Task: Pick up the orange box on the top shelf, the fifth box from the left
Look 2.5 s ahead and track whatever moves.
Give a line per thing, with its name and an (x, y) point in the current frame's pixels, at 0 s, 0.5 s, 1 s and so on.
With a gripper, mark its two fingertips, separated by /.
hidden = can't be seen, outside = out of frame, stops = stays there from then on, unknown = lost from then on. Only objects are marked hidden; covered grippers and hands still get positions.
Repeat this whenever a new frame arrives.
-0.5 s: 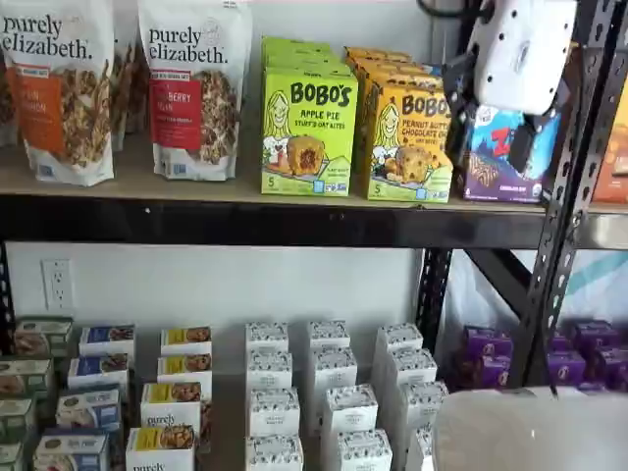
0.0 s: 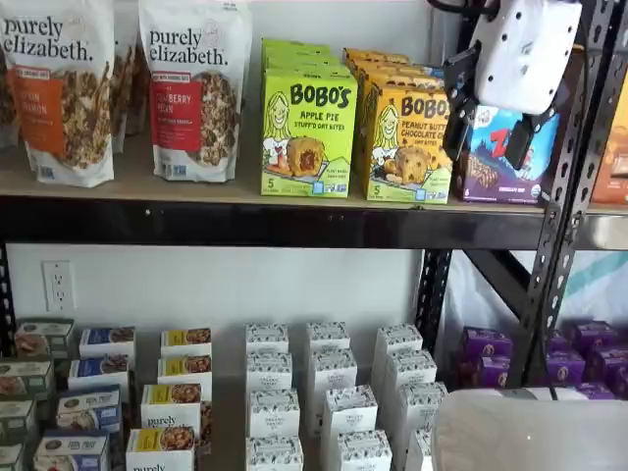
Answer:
robot gripper: (452, 160)/(514, 170) (453, 160)/(516, 170) (446, 166)/(509, 176) (426, 162)/(487, 169) (408, 141)/(465, 148) (403, 122)/(458, 127)

